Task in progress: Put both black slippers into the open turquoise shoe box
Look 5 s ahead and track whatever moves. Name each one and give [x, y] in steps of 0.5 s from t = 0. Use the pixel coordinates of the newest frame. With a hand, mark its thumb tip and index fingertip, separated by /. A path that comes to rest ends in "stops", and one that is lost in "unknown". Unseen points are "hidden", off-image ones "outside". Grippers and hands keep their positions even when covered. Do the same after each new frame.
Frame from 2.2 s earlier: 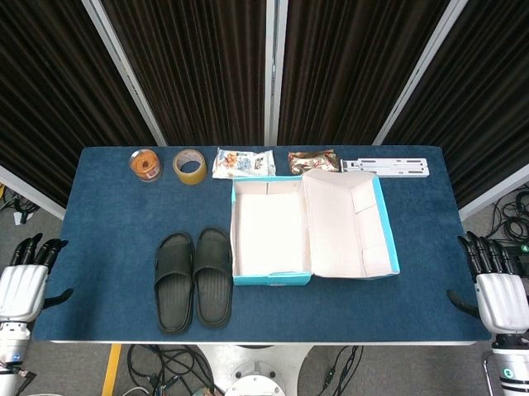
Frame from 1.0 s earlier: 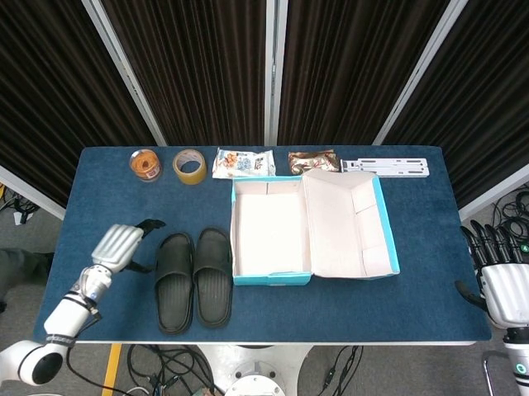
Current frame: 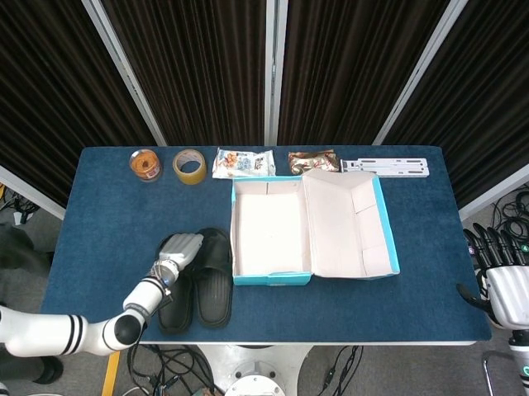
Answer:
black slipper: [212, 277] [212, 277] [213, 279] [201, 262] [207, 231] [246, 212] [273, 214] [279, 220] [281, 224] stops
left robot hand: [201, 267]/[215, 237] [207, 267]/[219, 241] [209, 266]/[219, 244] [196, 252]/[201, 225] [197, 227]/[202, 189] [232, 209]/[236, 168] [259, 211]/[263, 171] [266, 218]/[270, 180] [269, 222]/[272, 187] [269, 227]/[272, 193] [262, 223]/[270, 173]

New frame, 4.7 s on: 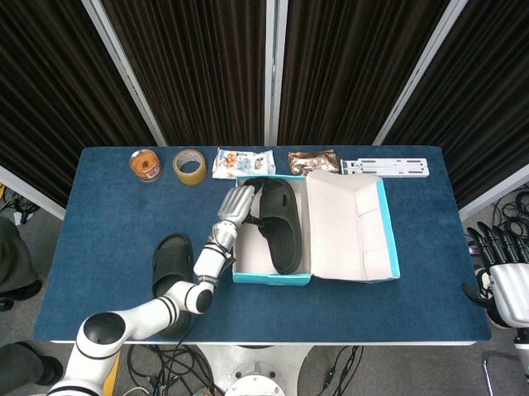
black slipper: [173, 284] [173, 284] [173, 284] [173, 284] [173, 284] [173, 284] [173, 284] [174, 284] [169, 278] [177, 252] [230, 226]
left robot hand: [264, 223]/[272, 180] [260, 223]/[269, 169] [271, 247]/[298, 213] [271, 249]/[299, 222] [263, 249]/[287, 223] [195, 247]/[216, 211] [155, 276]/[166, 229] [164, 276]/[173, 242] [162, 268]/[169, 239] [168, 243]/[171, 208] [220, 219]/[224, 180]
right robot hand: [463, 285]/[468, 228] [465, 285]/[469, 229] [461, 288]/[467, 231] [462, 289]/[468, 232] [462, 288]/[467, 232] [458, 287]/[464, 232] [452, 286]/[456, 230] [453, 286]/[457, 230] [455, 286]/[460, 231] [452, 286]/[456, 231] [450, 286]/[453, 231]

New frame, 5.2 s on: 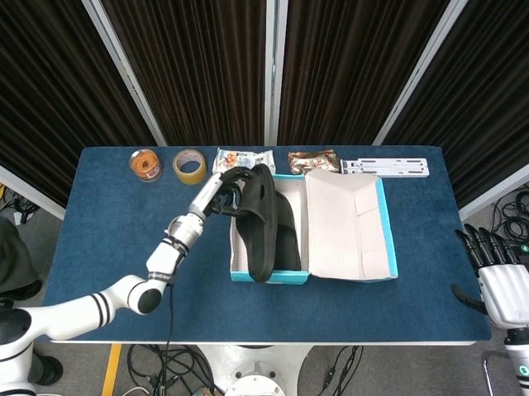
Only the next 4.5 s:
black slipper: [278, 232] [278, 232] [277, 234] [276, 237] [273, 236] [270, 235] stops
black slipper: [258, 222] [264, 219] [258, 218] [255, 228] [250, 229] [248, 227] [246, 227] [241, 228] [236, 228] [236, 226]
turquoise shoe box: [312, 228] [312, 228] [311, 229] [308, 231] [303, 230] [302, 229] stops
left robot hand: [246, 214]/[253, 175] [255, 213]/[262, 174] [249, 214]/[256, 175] [245, 224]/[252, 187] [238, 226]/[247, 187] [234, 231]/[250, 190] [234, 238]/[253, 206] [231, 238]/[249, 213] [226, 242]/[244, 215] [183, 215]/[192, 183]
right robot hand: [452, 285]/[455, 230] [452, 284]/[456, 229] [453, 284]/[456, 229] [452, 284]/[455, 229] [453, 285]/[456, 230] [454, 287]/[457, 232] [454, 288]/[457, 233] [454, 289]/[458, 233] [455, 290]/[460, 234] [460, 291]/[467, 236]

